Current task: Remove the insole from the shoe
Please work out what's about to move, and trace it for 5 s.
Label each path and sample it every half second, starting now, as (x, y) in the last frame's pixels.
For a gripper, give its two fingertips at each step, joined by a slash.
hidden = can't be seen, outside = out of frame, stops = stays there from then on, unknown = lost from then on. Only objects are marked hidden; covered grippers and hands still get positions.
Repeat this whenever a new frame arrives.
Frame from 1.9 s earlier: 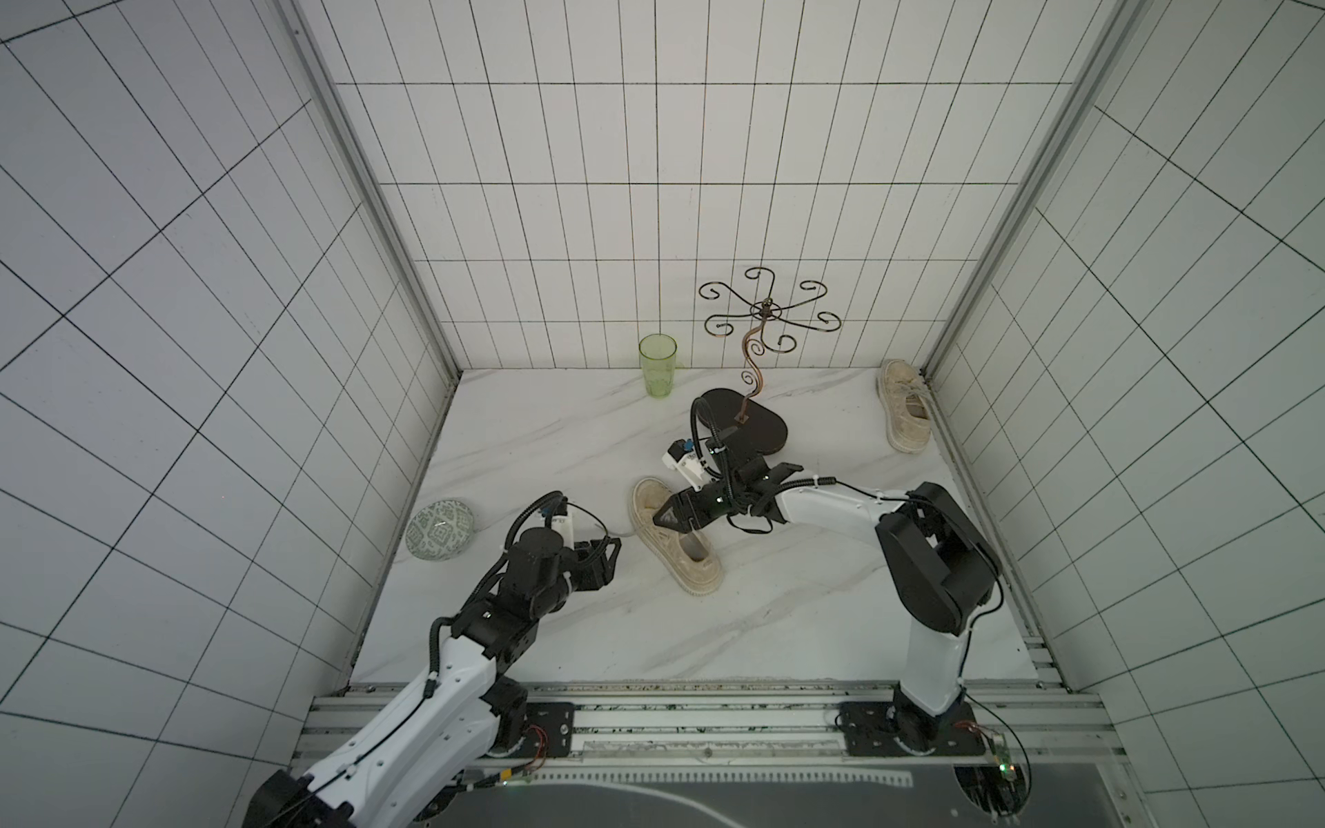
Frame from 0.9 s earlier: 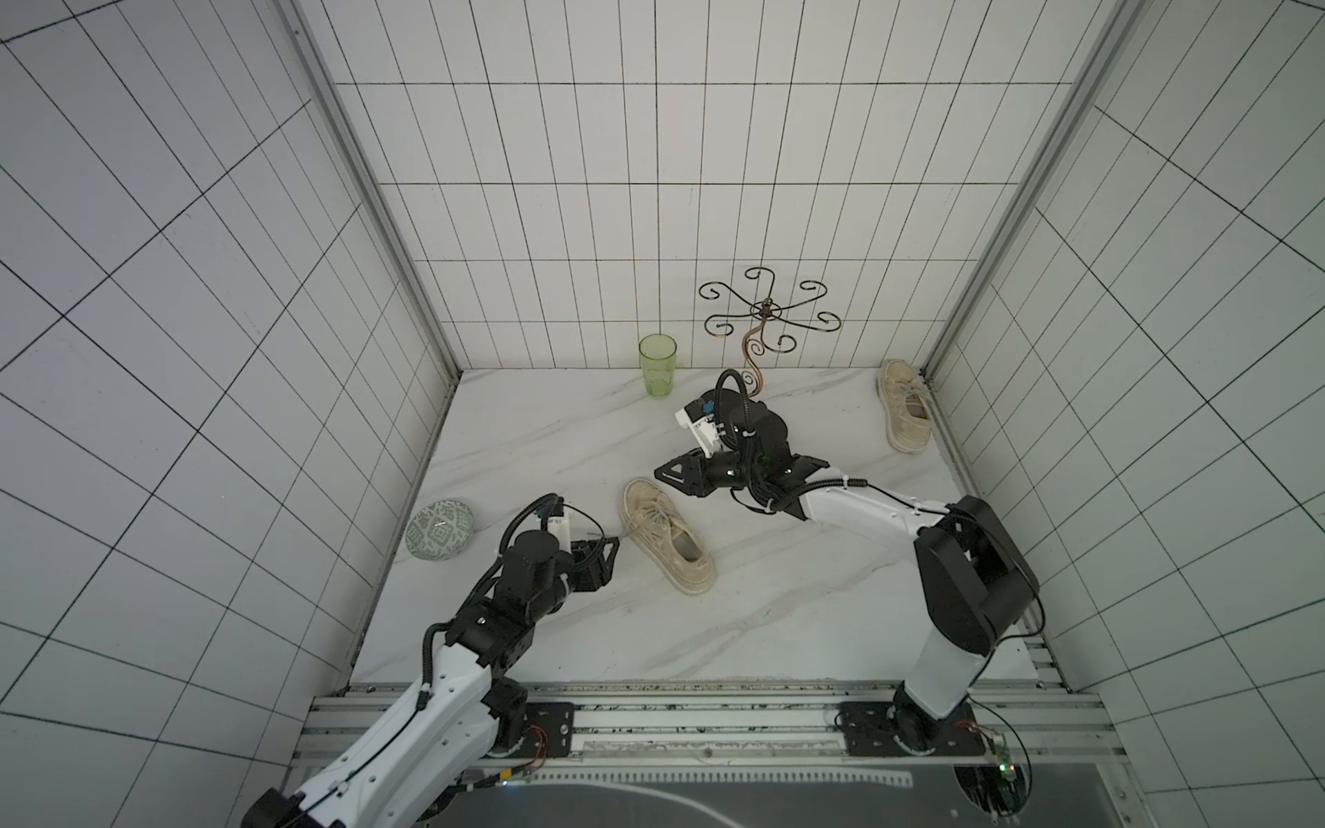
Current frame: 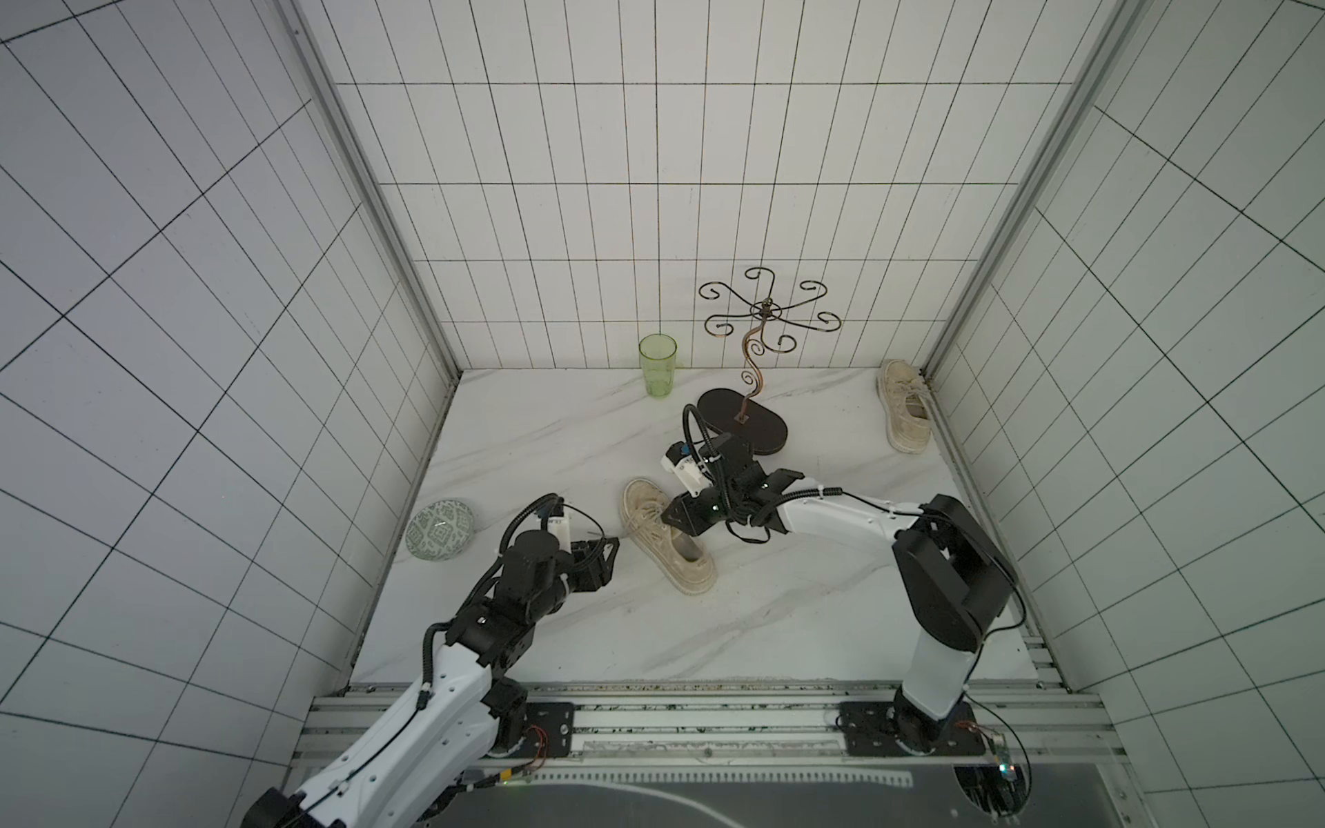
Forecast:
beige lace-up shoe: (669, 536) (669, 536) (666, 531) (669, 555) (669, 555) (664, 556) stops
robot's right gripper: (662, 519)/(670, 514) (662, 521)/(663, 520) (659, 501)/(660, 500) (663, 542)/(664, 541) (651, 542)/(655, 537) (645, 535)/(647, 531) (645, 523)/(646, 518) (653, 543)/(658, 536) (648, 561)/(652, 555) (647, 553)/(652, 546) (639, 553)/(641, 548)

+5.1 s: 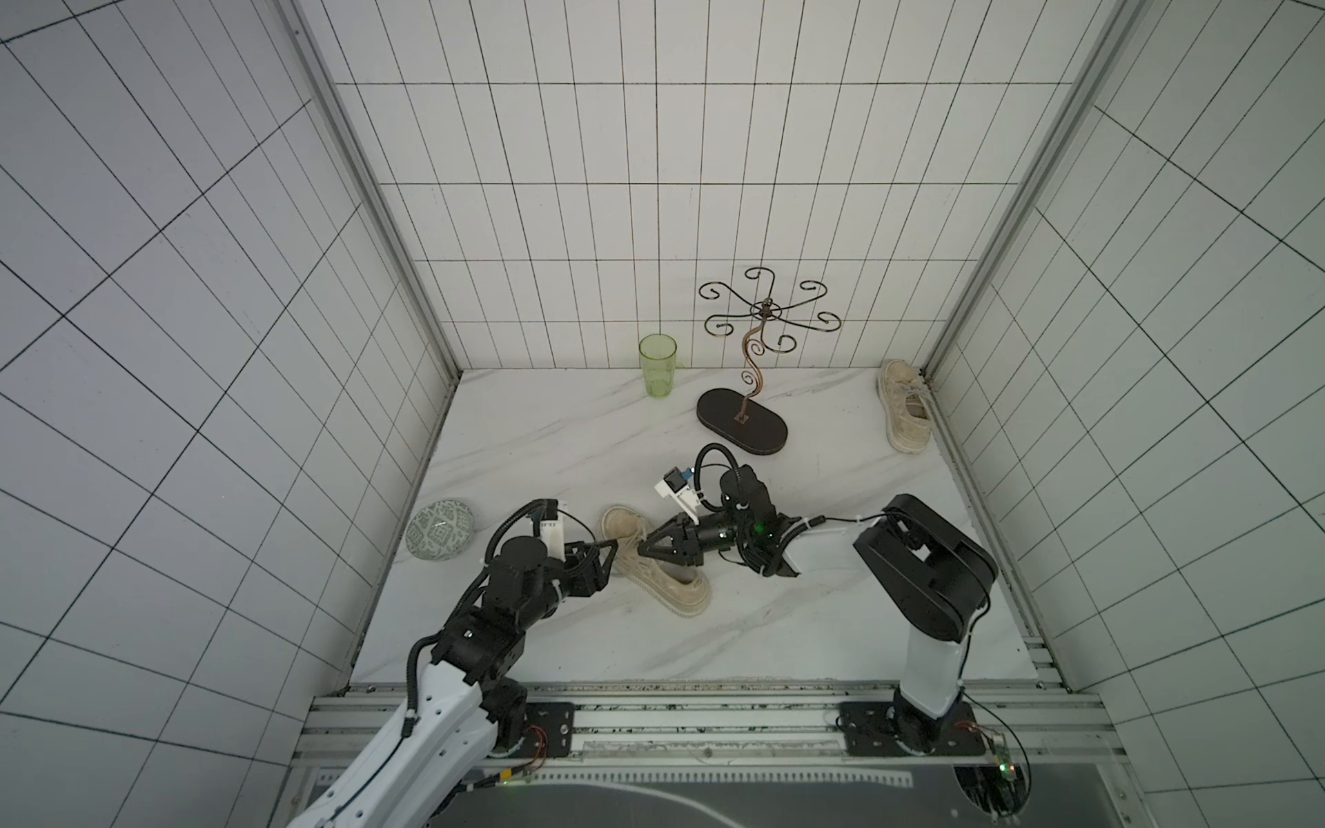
robot's left gripper: (586, 545)/(616, 543) (584, 544)/(613, 543) (583, 542)/(613, 540) (584, 542)/(615, 541) (575, 533)/(607, 530) (574, 535)/(606, 531) (574, 534)/(606, 531) (573, 534)/(606, 531) (572, 535)/(604, 533) (579, 538)/(611, 536) (614, 563)/(645, 564)
robot's right gripper: (638, 550)/(639, 546) (629, 538)/(630, 532) (631, 500)/(631, 487) (636, 506)/(641, 493) (638, 537)/(644, 526) (636, 547)/(640, 540) (629, 551)/(632, 545) (614, 525)/(615, 519) (620, 484)/(621, 476) (649, 447)/(655, 438) (655, 525)/(664, 513)

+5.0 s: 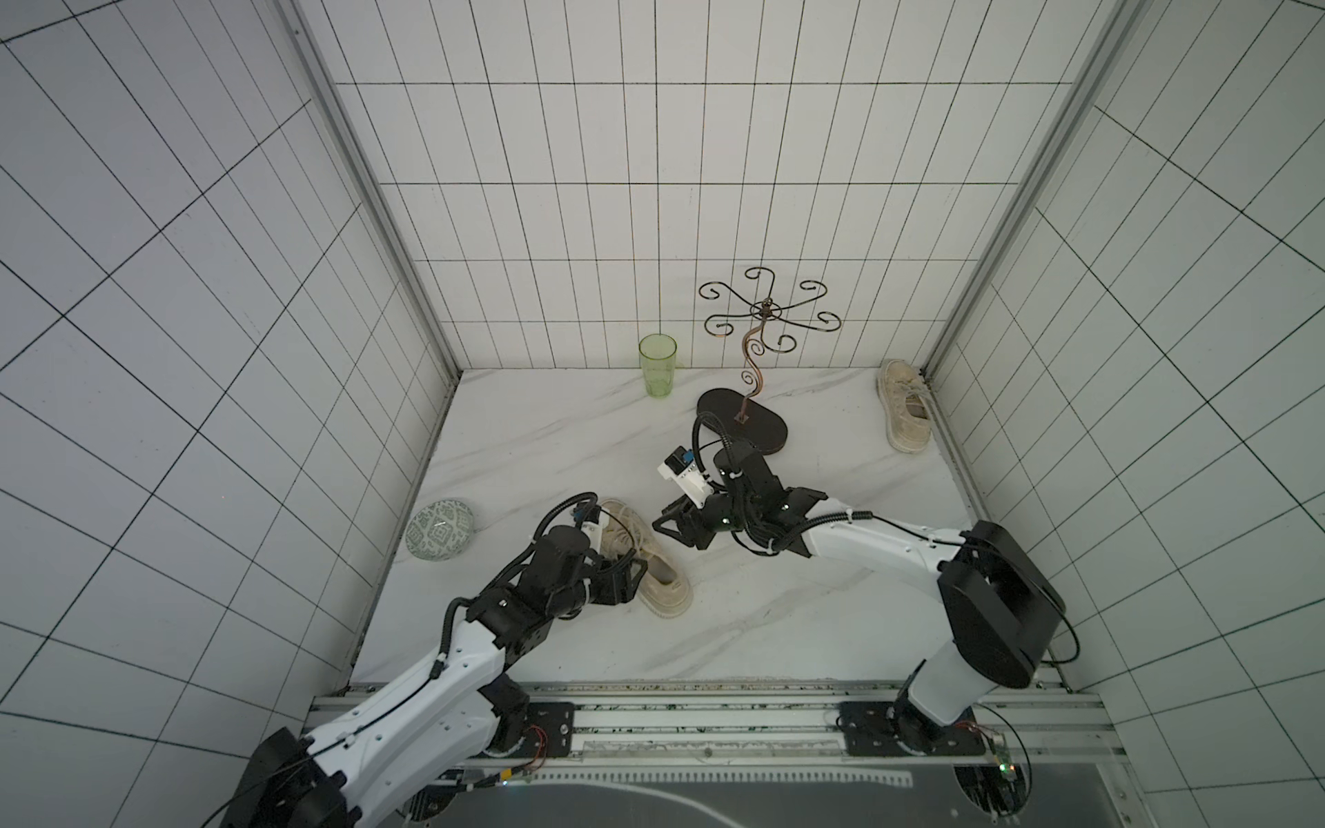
robot's left gripper: (614, 563)/(645, 564) (623, 558)/(645, 558) (641, 569)/(641, 569) stops
robot's right gripper: (655, 525)/(664, 513) (652, 560)/(662, 546) (666, 553)/(668, 552) (678, 533)/(679, 532) (676, 539)/(688, 530) (645, 529)/(649, 527) (655, 562)/(657, 560) (660, 561)/(672, 550) (657, 563)/(673, 549) (652, 567)/(665, 555) (647, 568)/(658, 561)

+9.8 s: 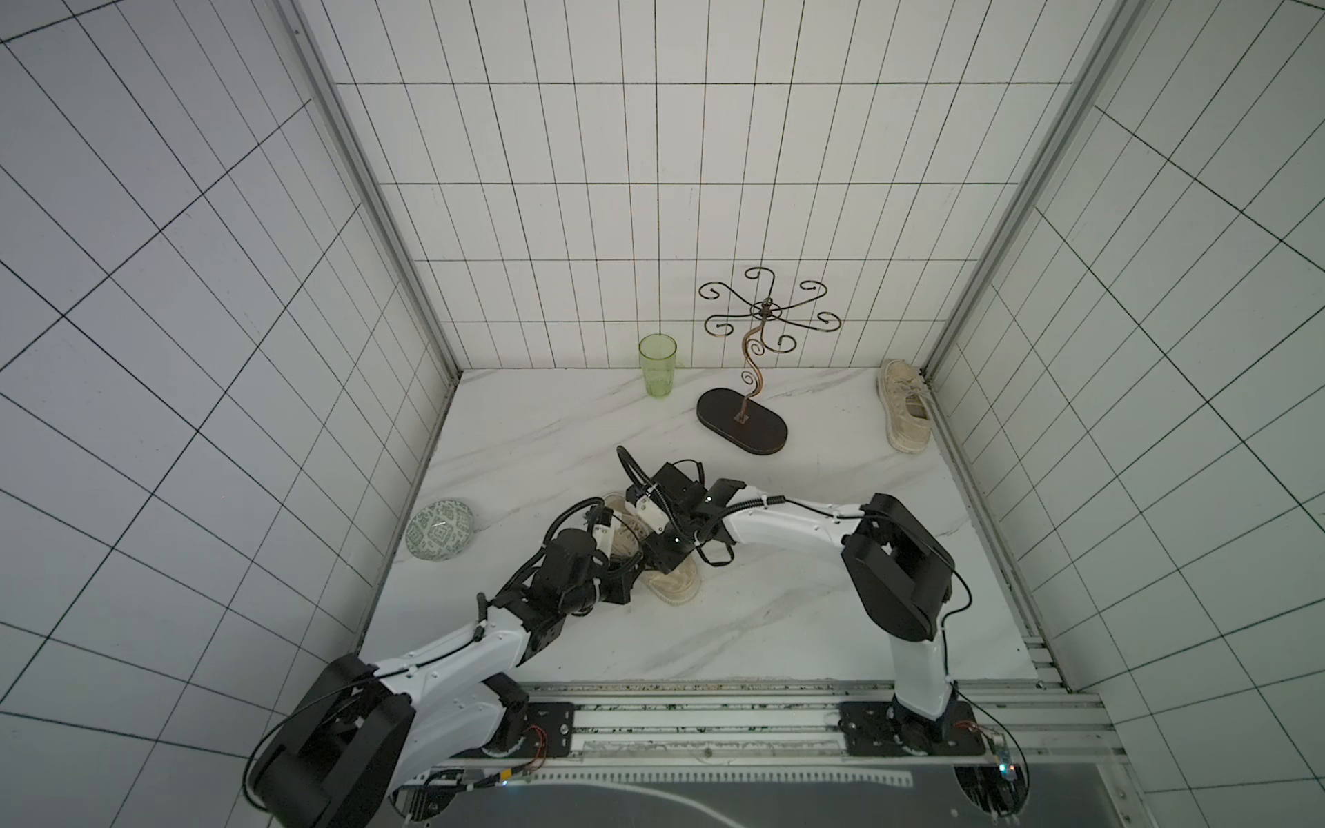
beige lace-up shoe: (652, 546) (652, 546) (652, 546) (652, 546) (654, 548) (660, 545) (661, 524) (657, 507) (668, 499) (627, 497) (600, 497)
white insole: hidden hidden (654, 551) (654, 551) (654, 551) (658, 549) (658, 529) (656, 513) (665, 504) (669, 521) (713, 532)
robot's left gripper: (641, 565)/(642, 565) (641, 565)/(642, 565) (641, 566)/(642, 566) (642, 566)/(642, 566) (642, 566)/(642, 566) (644, 568)/(644, 568) (644, 547)/(644, 548) (632, 527)/(633, 527) (641, 514)/(642, 514) (607, 497)/(608, 497) (583, 498)/(584, 498)
robot's right gripper: (651, 560)/(668, 544) (650, 569)/(664, 558) (649, 560)/(658, 555) (651, 569)/(661, 562) (658, 557)/(660, 556) (662, 550)/(662, 550) (657, 520)/(657, 521) (665, 521)/(665, 522) (671, 516)/(671, 517) (683, 534)/(683, 534) (724, 524)/(724, 524)

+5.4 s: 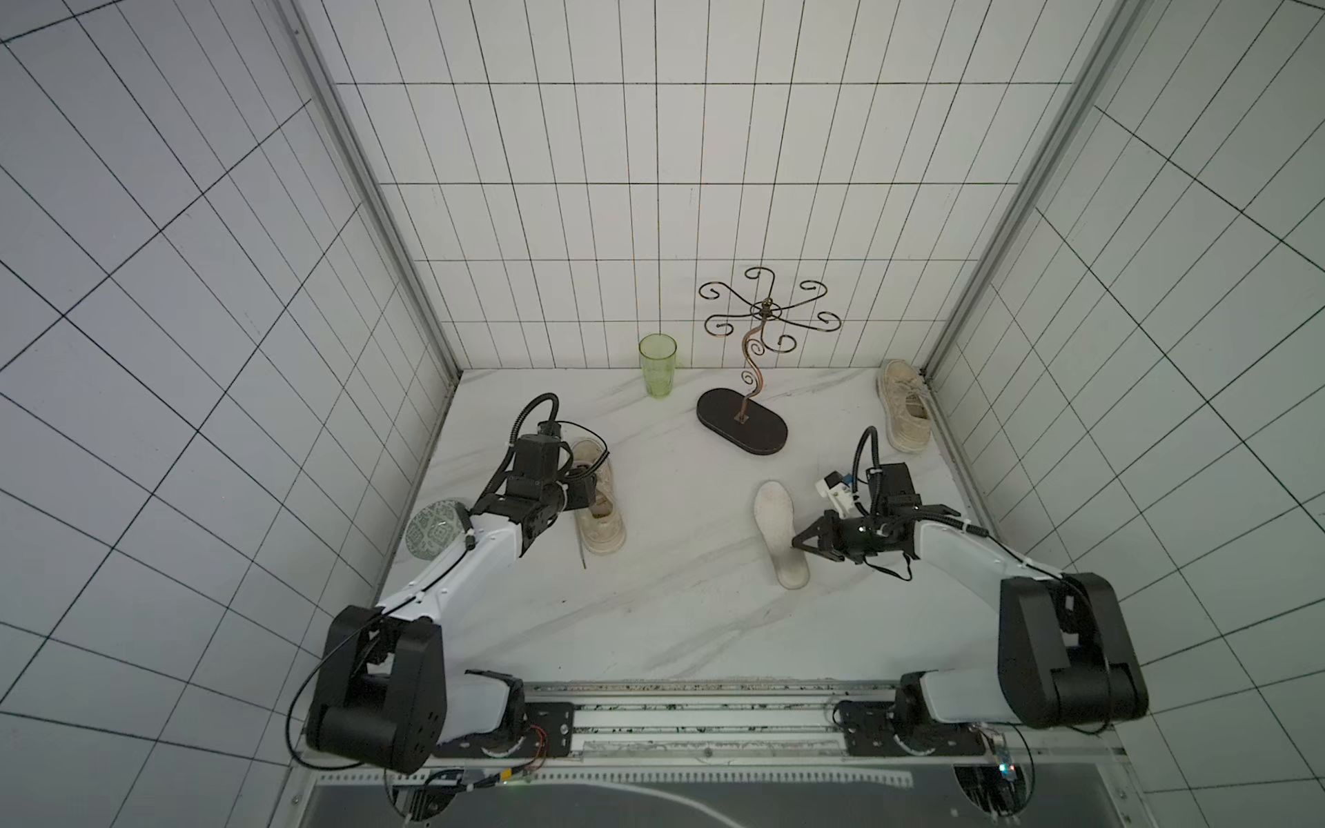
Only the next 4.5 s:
beige lace-up shoe: (594, 497) (594, 497) (594, 497) (594, 497) (592, 497) (562, 479) (534, 455) (516, 443) (509, 443) (494, 440)
white insole: (781, 534) (847, 557) (851, 561) stops
robot's left gripper: (570, 483)/(595, 478) (574, 474)/(600, 470) (580, 477)/(606, 473) (630, 497)/(655, 498) (640, 530)/(667, 527) (589, 490)/(616, 484) (559, 450)/(585, 444) (535, 422)/(559, 415) (536, 452)/(563, 445) (518, 461)/(545, 454)
robot's right gripper: (793, 543)/(794, 543) (857, 573)/(859, 574) (863, 566)/(894, 582) (824, 490)/(857, 497) (807, 479)/(836, 484) (799, 477)/(827, 480) (798, 479)/(825, 482) (798, 485)/(825, 488) (810, 519)/(840, 519) (825, 534)/(841, 533)

